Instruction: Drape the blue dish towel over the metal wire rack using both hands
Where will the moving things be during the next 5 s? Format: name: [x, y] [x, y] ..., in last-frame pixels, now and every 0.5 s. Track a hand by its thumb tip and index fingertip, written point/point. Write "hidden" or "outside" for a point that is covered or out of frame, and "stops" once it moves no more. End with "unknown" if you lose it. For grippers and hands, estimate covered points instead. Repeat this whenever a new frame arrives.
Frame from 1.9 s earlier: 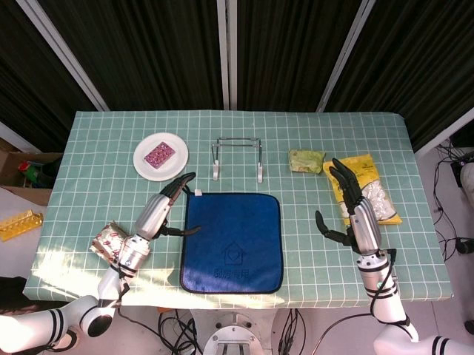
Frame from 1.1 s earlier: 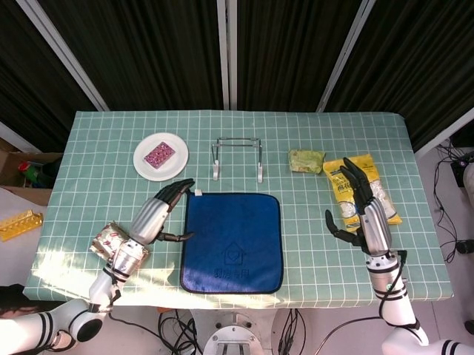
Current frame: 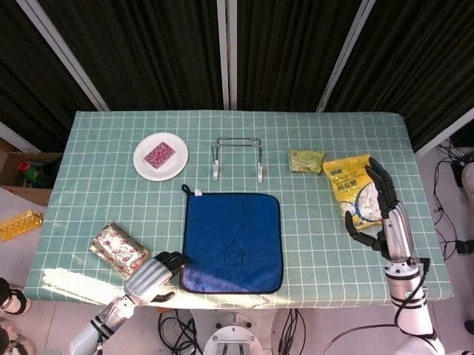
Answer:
blue dish towel: [232, 243] [232, 243] [232, 243] [232, 243] [232, 243] [232, 242] [233, 241] [234, 240] [235, 237] [236, 233] [238, 230]
left robot hand: [175, 294]/[193, 261] [184, 290]/[200, 265] [183, 288]/[198, 266] [186, 288]/[201, 266] [185, 291]/[198, 269] [190, 286]/[196, 274] [193, 281]/[196, 274] [195, 276]/[199, 270] [202, 266]/[208, 258] [208, 256]/[213, 248] [212, 244]/[213, 236]
right robot hand: [347, 211]/[370, 158] [350, 213]/[372, 160] [350, 214]/[373, 160] [351, 213]/[372, 160] [351, 213]/[372, 160] [352, 212]/[373, 160] [355, 212]/[376, 160] [357, 217]/[376, 168] [351, 243]/[357, 202] [329, 285]/[323, 247] [302, 288]/[298, 244]

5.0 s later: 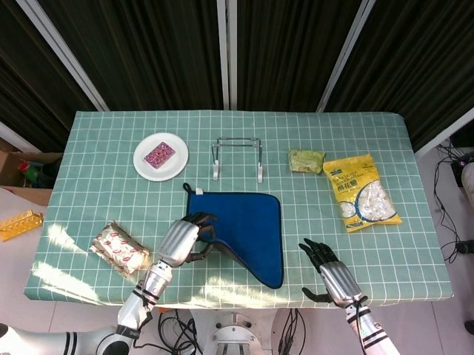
blue dish towel: [238, 230] [238, 229] [238, 229] [238, 227] [242, 220] [243, 210] [242, 191] [239, 169] [232, 153] [230, 149] [225, 145]
left robot hand: [212, 244]/[213, 237] [212, 239]/[214, 231] [212, 239]/[213, 231] [210, 238]/[212, 230] [206, 231]/[207, 222] [202, 213]/[203, 199] [201, 184]/[202, 170] [197, 153]/[197, 139] [188, 128]/[187, 117] [186, 121]/[186, 109] [182, 116]/[181, 104]
right robot hand: [303, 288]/[299, 244] [283, 288]/[282, 243] [275, 285]/[270, 253] [275, 279]/[273, 263] [288, 256]/[288, 244] [293, 225]/[293, 215] [290, 190]/[289, 179] [284, 158]/[282, 147] [273, 139]/[272, 128] [268, 128]/[268, 119] [260, 120]/[261, 110]

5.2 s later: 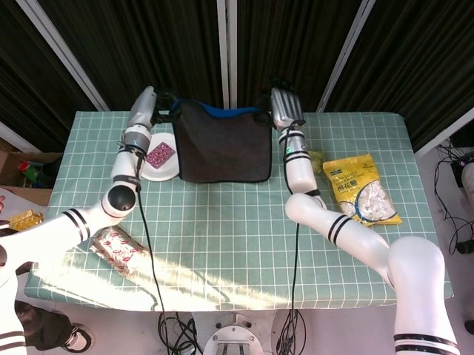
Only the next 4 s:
blue dish towel: [222, 143] [223, 145] [233, 150] [244, 160] [239, 155] [234, 150] [230, 144] [238, 162] [238, 162]
left robot hand: [179, 115]/[178, 102] [180, 121]/[180, 108] [188, 137]/[187, 124] [188, 144]/[189, 135] [186, 136]/[185, 126] [181, 126]/[179, 116] [177, 117]/[175, 106] [150, 74]/[110, 49] [159, 103]/[128, 63]
right robot hand: [256, 118]/[258, 107] [256, 122]/[257, 111] [273, 137]/[272, 126] [298, 144]/[298, 134] [292, 139]/[291, 129] [284, 131]/[285, 120] [279, 122]/[281, 111] [273, 112]/[288, 56] [277, 150]/[289, 96]

